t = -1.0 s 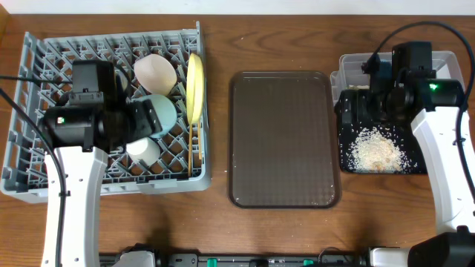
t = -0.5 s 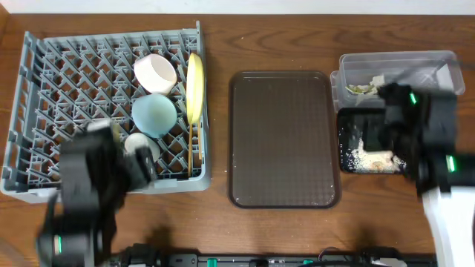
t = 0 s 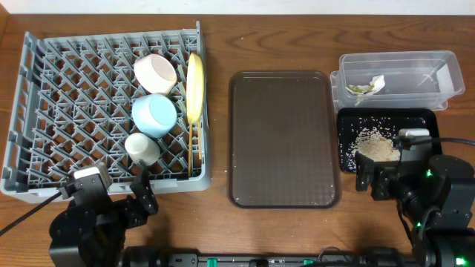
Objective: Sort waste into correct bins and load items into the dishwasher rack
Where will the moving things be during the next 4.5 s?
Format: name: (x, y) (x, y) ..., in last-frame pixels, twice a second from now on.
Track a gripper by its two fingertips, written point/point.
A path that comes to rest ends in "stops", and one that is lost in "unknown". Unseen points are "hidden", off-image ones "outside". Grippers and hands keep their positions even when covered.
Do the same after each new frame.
robot's left gripper: (104, 183)/(144, 171) (104, 183)/(144, 171) (104, 183)/(145, 171) (104, 183)/(145, 171) (104, 183)/(145, 171) (104, 183)/(145, 171) (111, 182)/(149, 171) (118, 153)/(154, 146) (123, 155)/(158, 150) (123, 155)/(159, 150)
robot's right gripper: (357, 156)/(401, 154) (355, 169)/(398, 168) (344, 153)/(386, 146) (338, 155)/(379, 147) (336, 157)/(376, 149) stops

